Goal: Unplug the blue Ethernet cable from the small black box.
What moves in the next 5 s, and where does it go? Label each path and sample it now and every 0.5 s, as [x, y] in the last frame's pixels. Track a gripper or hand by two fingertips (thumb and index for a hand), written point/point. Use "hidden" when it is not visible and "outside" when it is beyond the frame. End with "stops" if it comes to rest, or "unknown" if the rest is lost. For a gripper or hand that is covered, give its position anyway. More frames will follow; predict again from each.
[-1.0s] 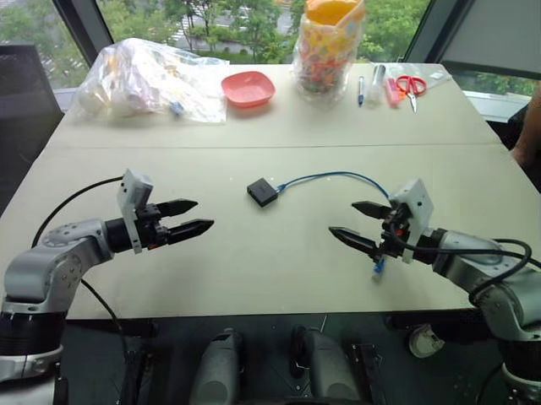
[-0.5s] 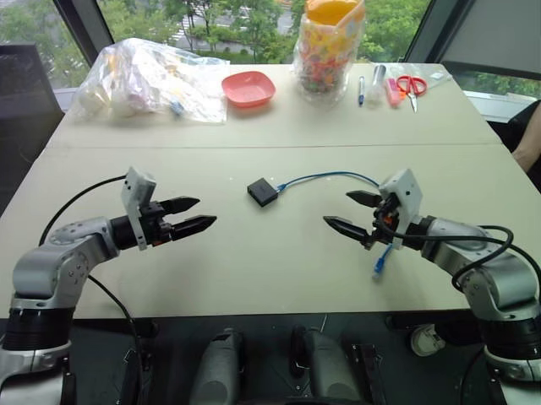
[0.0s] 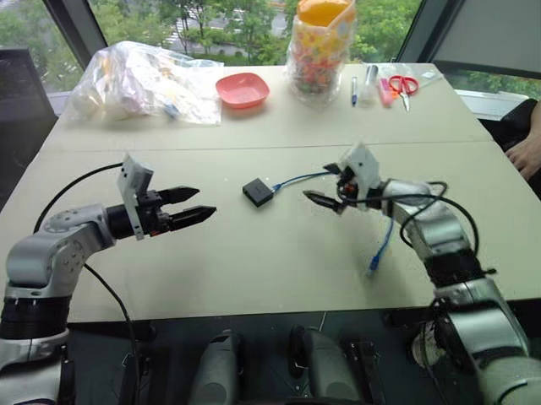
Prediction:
small black box: [258, 192] [256, 192] [250, 191] [245, 191] [244, 184] [251, 136] [250, 136] [240, 127] [256, 119] [259, 118] [260, 116]
blue Ethernet cable: [351, 204] [349, 204] [344, 206] [338, 207] [338, 203] [344, 183] [345, 184] [336, 182] [374, 166] [370, 166] [369, 164]
left gripper: [200, 191]/[217, 208] [188, 204]/[210, 222] [188, 202]/[209, 219] [187, 201]/[208, 215] [187, 186]/[207, 199] [229, 137]/[234, 138] [245, 130]/[248, 133] [234, 122]/[238, 125] [249, 111]/[252, 114] [251, 110]/[254, 113] [252, 108]/[255, 110]
right gripper: [323, 167]/[303, 192] [295, 155]/[281, 172] [283, 169]/[273, 181] [271, 184]/[266, 191] [267, 187]/[266, 191] [276, 137]/[276, 142] [276, 138]/[276, 143] [310, 138]/[287, 167] [277, 124]/[273, 126] [280, 117]/[277, 119] [279, 118]/[276, 119]
human hand: [506, 153]/[510, 163] [512, 167]/[519, 182] [502, 156]/[508, 170] [492, 144]/[497, 158] [482, 120]/[485, 129] [461, 94]/[454, 100] [460, 100]/[462, 109] [477, 87]/[467, 78] [523, 171]/[527, 181] [523, 170]/[526, 178] [526, 168]/[529, 177]

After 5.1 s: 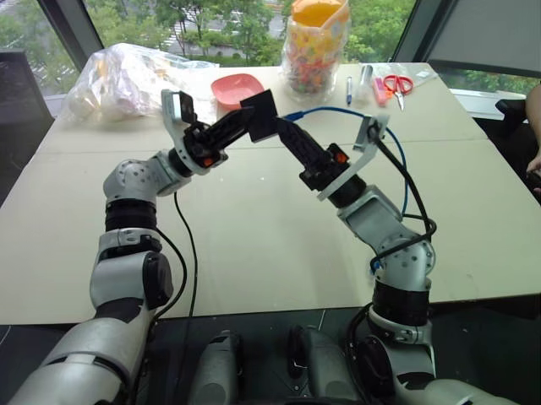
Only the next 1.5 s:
small black box: [260, 116] [257, 120] [260, 127] [267, 135]
blue Ethernet cable: [369, 164] [374, 163] [390, 178] [415, 199]
left gripper: [252, 107]/[255, 110] [249, 112]/[252, 114] [252, 121]/[255, 124] [260, 130]/[264, 134]
right gripper: [279, 118]/[276, 120] [285, 118]/[281, 120] [309, 133]/[306, 135] [340, 155]/[336, 158]

